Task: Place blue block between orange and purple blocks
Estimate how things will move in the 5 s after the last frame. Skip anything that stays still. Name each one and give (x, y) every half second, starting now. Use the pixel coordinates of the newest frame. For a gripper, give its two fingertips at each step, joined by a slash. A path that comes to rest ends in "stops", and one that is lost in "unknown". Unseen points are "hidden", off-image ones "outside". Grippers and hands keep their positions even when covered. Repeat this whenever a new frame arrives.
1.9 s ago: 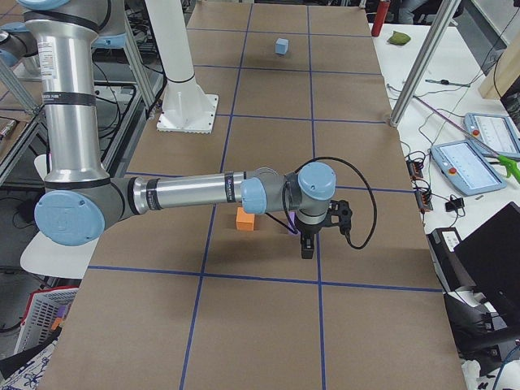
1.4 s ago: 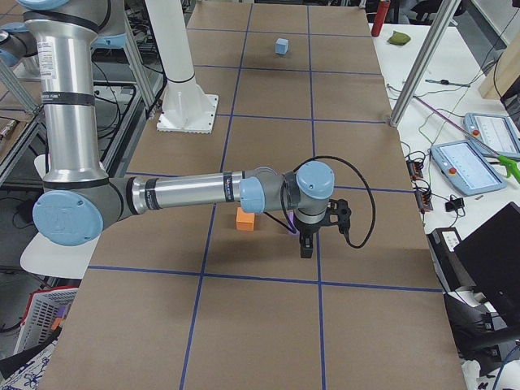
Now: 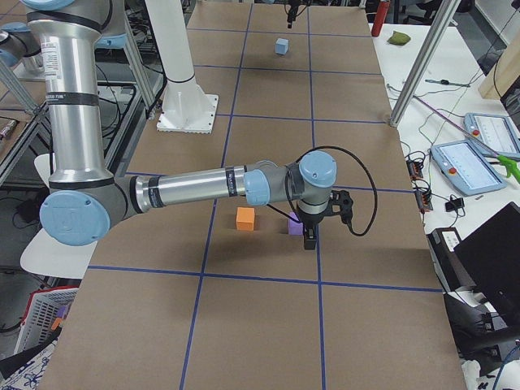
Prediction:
light blue block: (282, 46) (282, 46) (282, 46) (282, 47) (284, 56) (282, 92) (278, 120) (275, 132) stops
robot's left gripper: (292, 20)/(288, 27) (286, 36)/(281, 44) (282, 40)/(278, 48) (281, 42)/(278, 49) (284, 51)/(282, 56) (279, 89)/(278, 94) (276, 122)/(276, 130) (273, 128)/(273, 136) (280, 116)/(280, 127) (292, 78)/(293, 86) (293, 65)/(294, 71)
robot's right gripper: (305, 219)/(308, 246) (305, 218)/(307, 244) (302, 221)/(305, 246) (301, 221)/(304, 246) (299, 219)/(301, 245) (298, 215)/(300, 241) (297, 213)/(299, 239) (297, 208)/(300, 234) (291, 182)/(293, 205) (283, 139)/(283, 158) (273, 120)/(272, 136)

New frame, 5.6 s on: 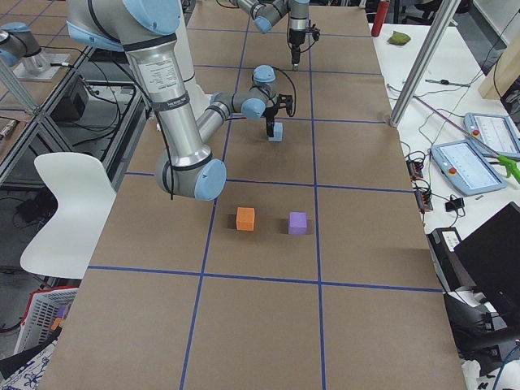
light blue block: (275, 132) (279, 133) (282, 135) (281, 153) (277, 185) (273, 215) (276, 217) stops
robot's right gripper: (272, 122)/(272, 137) (275, 126)/(276, 140) (277, 130)/(277, 140) (281, 154)/(281, 165) (276, 196)/(276, 208) (274, 211)/(273, 224) stops

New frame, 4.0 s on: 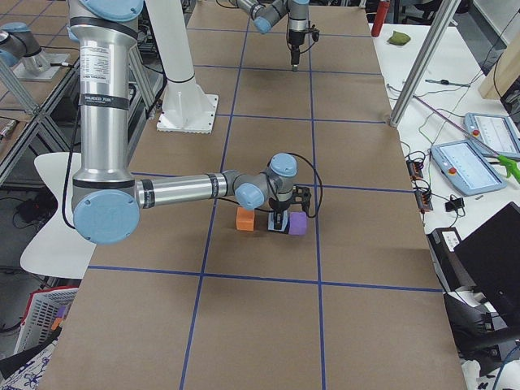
robot's left gripper: (292, 65)/(294, 71) (292, 65)/(294, 71) (292, 65)/(293, 71) (292, 65)/(293, 71) (294, 61)/(296, 67) (297, 33)/(296, 41) (301, 0)/(297, 7) outside stops
robot's right gripper: (277, 216)/(277, 229) (278, 215)/(277, 228) (277, 214)/(276, 227) (276, 211)/(275, 227) (272, 204)/(271, 224) (278, 204)/(278, 227) (294, 211)/(297, 238) (294, 214)/(297, 241) (292, 216)/(295, 243) (289, 217)/(292, 244) (289, 220)/(293, 245)

